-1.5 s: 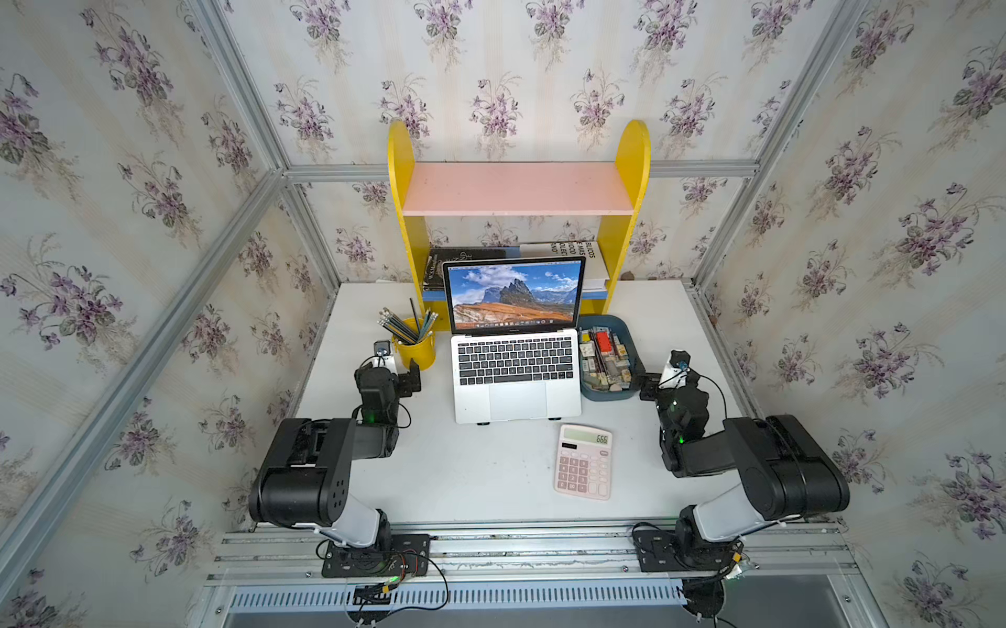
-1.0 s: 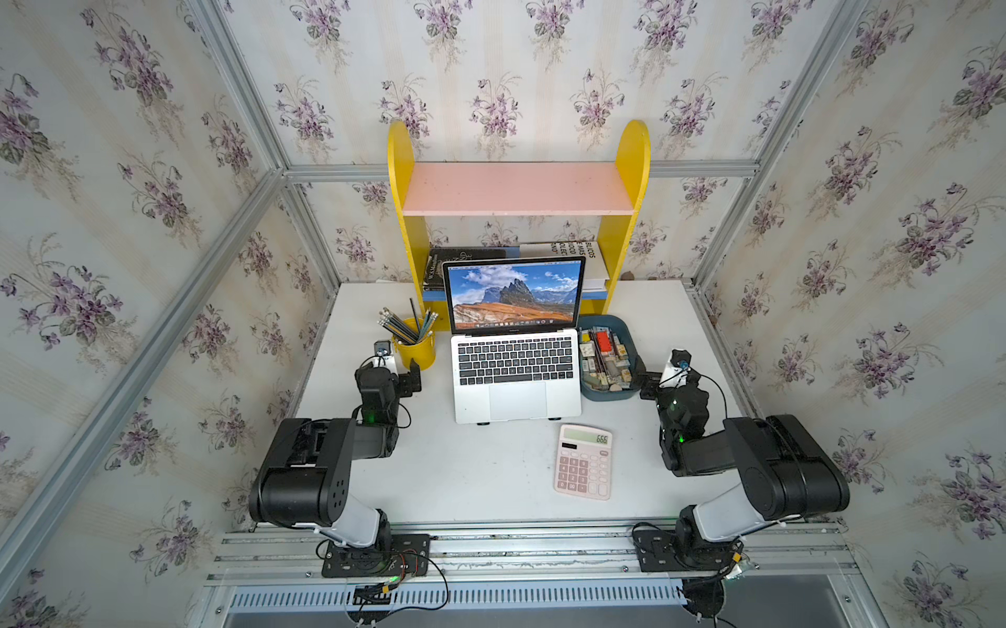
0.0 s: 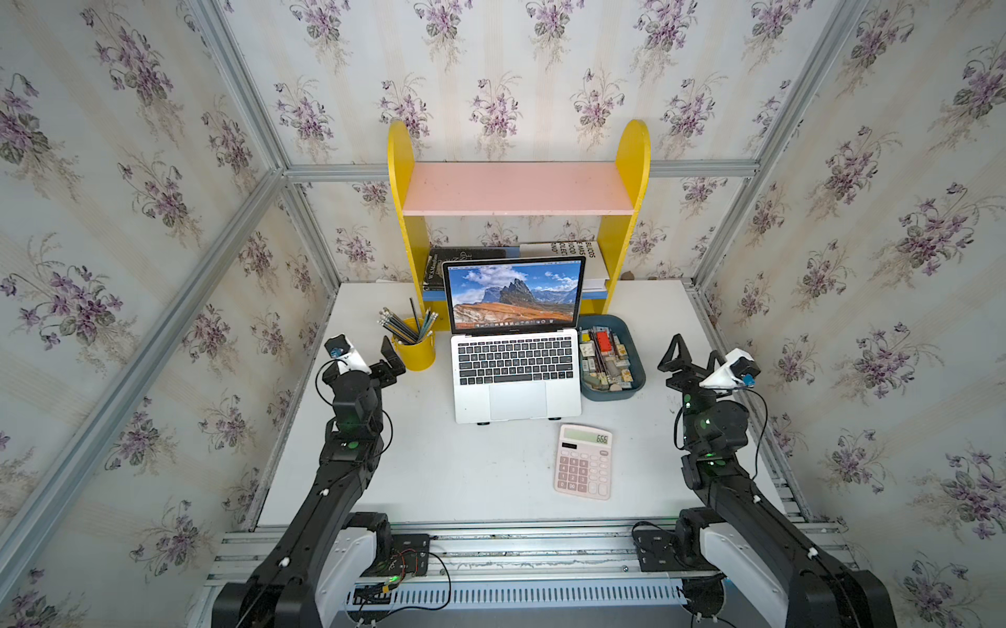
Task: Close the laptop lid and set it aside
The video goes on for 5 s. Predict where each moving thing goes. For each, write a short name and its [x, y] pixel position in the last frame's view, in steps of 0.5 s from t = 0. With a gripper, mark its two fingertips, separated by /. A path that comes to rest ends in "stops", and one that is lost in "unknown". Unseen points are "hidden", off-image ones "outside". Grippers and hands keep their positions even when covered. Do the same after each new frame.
robot's left gripper: [344, 355]/[385, 339] [363, 372]/[394, 352] [381, 388]/[410, 372] [387, 394]/[416, 379] stops
robot's right gripper: [678, 336]/[713, 352] [652, 293]/[681, 301] [584, 252]/[617, 250] [531, 232]/[566, 222] [497, 253]/[529, 233] [494, 268]/[521, 242] [493, 284]/[515, 252] [497, 292]/[515, 258] [491, 301]/[507, 265] [490, 310]/[506, 272] [489, 324]/[503, 284]

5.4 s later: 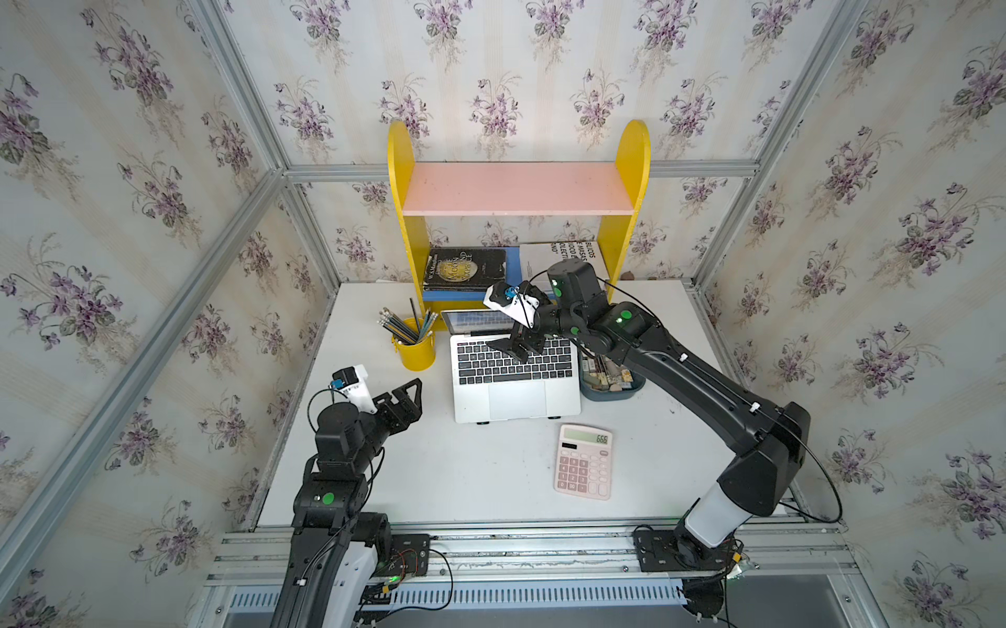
robot's left gripper: [390, 394]/[419, 381] [390, 394]/[419, 382] [390, 394]/[419, 382] [390, 395]/[420, 382] [391, 395]/[420, 382] [391, 396]/[421, 383] [392, 396]/[421, 383] [394, 397]/[423, 384] [401, 397]/[429, 384] [418, 402]/[443, 389] [429, 405]/[455, 392]
robot's right gripper: [490, 346]/[503, 305] [495, 382]/[507, 342] [495, 395]/[507, 354] [494, 405]/[507, 366] [493, 414]/[507, 376] [492, 419]/[506, 384] [490, 418]/[506, 385] [489, 415]/[507, 384] [508, 403]/[532, 380] [534, 391]/[566, 381] [559, 381]/[591, 381]

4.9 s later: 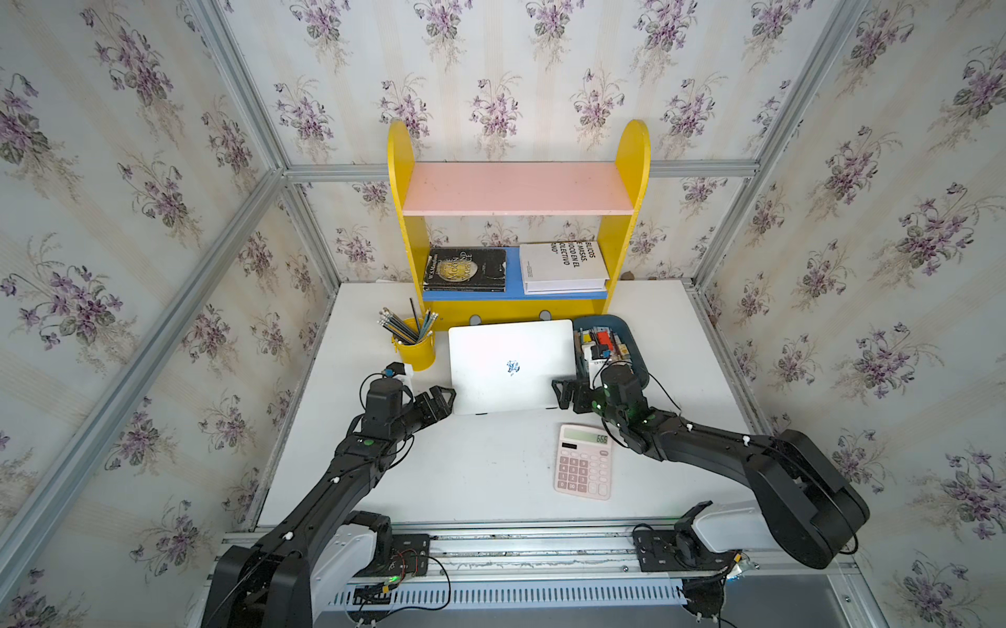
robot's left gripper: [428, 405]/[454, 392] [432, 405]/[458, 393] [433, 404]/[458, 391] [433, 406]/[458, 393] [437, 406]/[462, 394] [443, 405]/[465, 394] [450, 404]/[467, 394] [454, 401]/[466, 394] stops

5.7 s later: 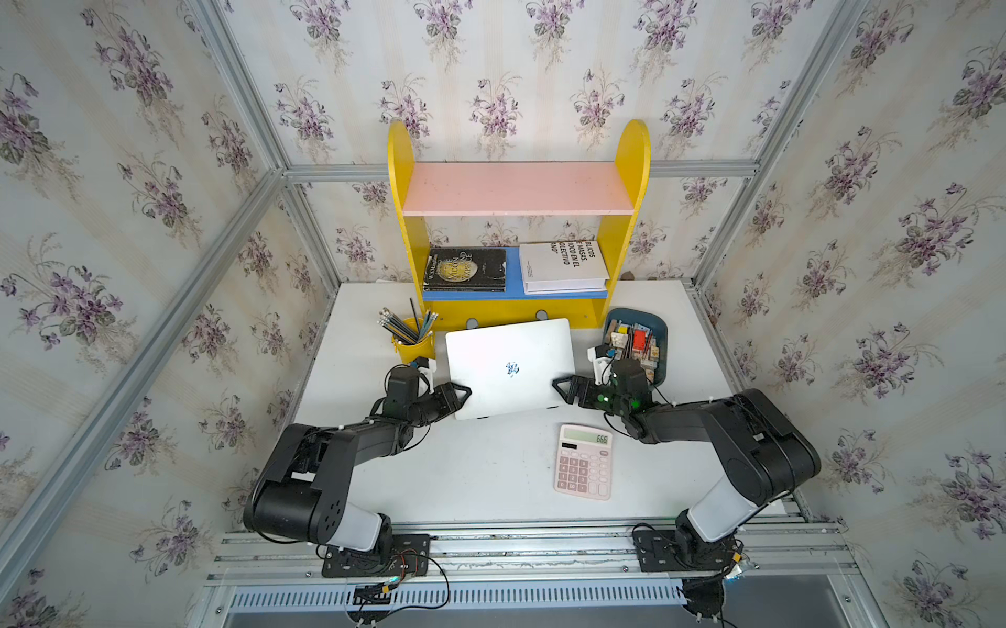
silver laptop: [511, 369] [511, 369] [510, 368] [510, 367] [509, 366] [507, 366] [507, 364] [508, 355] [508, 343] [510, 327] [513, 308]
robot's left gripper: [456, 400]/[470, 392] [456, 398]/[470, 391] [456, 396]/[469, 389] [455, 393]/[467, 386] [457, 389]/[468, 383] [455, 387]/[466, 381] [455, 383]/[463, 378] [453, 373]/[460, 370] [452, 361]/[458, 358] [454, 346]/[460, 342] [455, 327]/[462, 323]
robot's right gripper: [554, 383]/[576, 387] [555, 381]/[573, 385] [557, 380]/[573, 385] [558, 378]/[572, 382] [559, 375]/[570, 378] [562, 372]/[570, 375] [565, 371]/[570, 373] [568, 363]/[572, 365] [569, 354]/[573, 356] [571, 339]/[577, 341] [574, 322]/[580, 325]

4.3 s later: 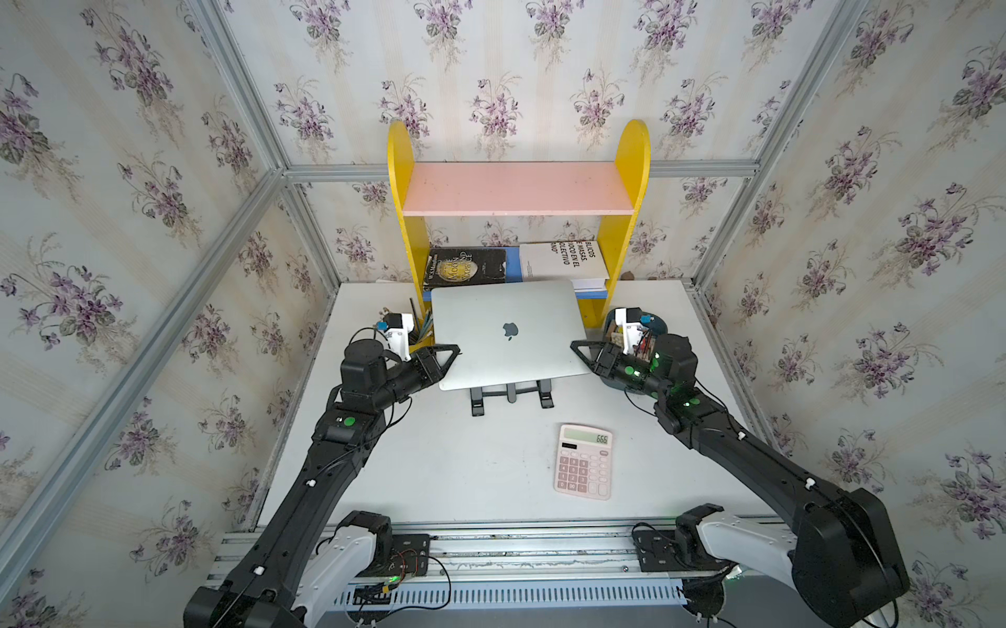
silver laptop: [509, 334] [512, 315] [515, 296] [517, 278] [519, 263] [522, 253] [524, 242] [527, 235] [526, 233] [523, 227] [521, 223]
robot's left gripper: [453, 353]/[459, 349] [455, 334]/[461, 331] [457, 312]/[463, 309] [458, 293]/[464, 289] [459, 277]/[466, 273] [463, 259]/[470, 254] [465, 249]/[471, 243] [466, 245]/[471, 239] [464, 244]/[468, 238] [460, 239]/[463, 233] [459, 236]/[462, 230]
robot's right gripper: [571, 345]/[575, 347] [573, 328]/[579, 330] [576, 310]/[582, 313] [578, 292]/[584, 296] [579, 274]/[586, 279] [580, 259]/[588, 264] [581, 250]/[589, 256] [583, 250]/[593, 257] [590, 256]/[601, 262] [595, 262]/[605, 267] [577, 282]/[583, 283]

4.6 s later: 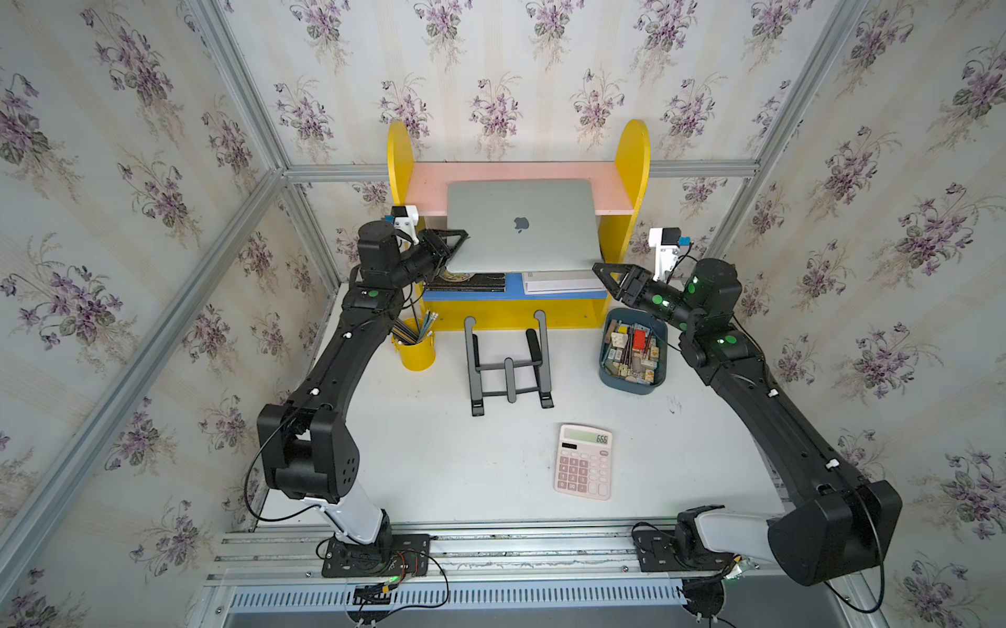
silver laptop: [522, 226] [521, 222] [521, 219] [520, 216] [518, 214] [516, 211] [515, 208] [513, 204] [512, 201] [512, 198] [512, 192]
robot's left gripper: [459, 239]/[462, 233] [459, 235]/[461, 229] [458, 232]/[461, 226] [459, 229]/[462, 223] [455, 228]/[459, 220] [449, 228]/[457, 213] [445, 222]/[458, 202] [434, 241]/[450, 225] [459, 250]/[467, 245] [480, 238]/[485, 235] [484, 228]/[489, 226]
robot's right gripper: [595, 266]/[604, 269] [569, 284]/[574, 285] [539, 276]/[544, 277] [532, 268]/[537, 270] [531, 261]/[537, 263] [530, 254]/[536, 256] [528, 244]/[534, 246] [525, 241]/[531, 243] [523, 236]/[528, 238] [522, 231]/[527, 232] [527, 224]/[532, 226]

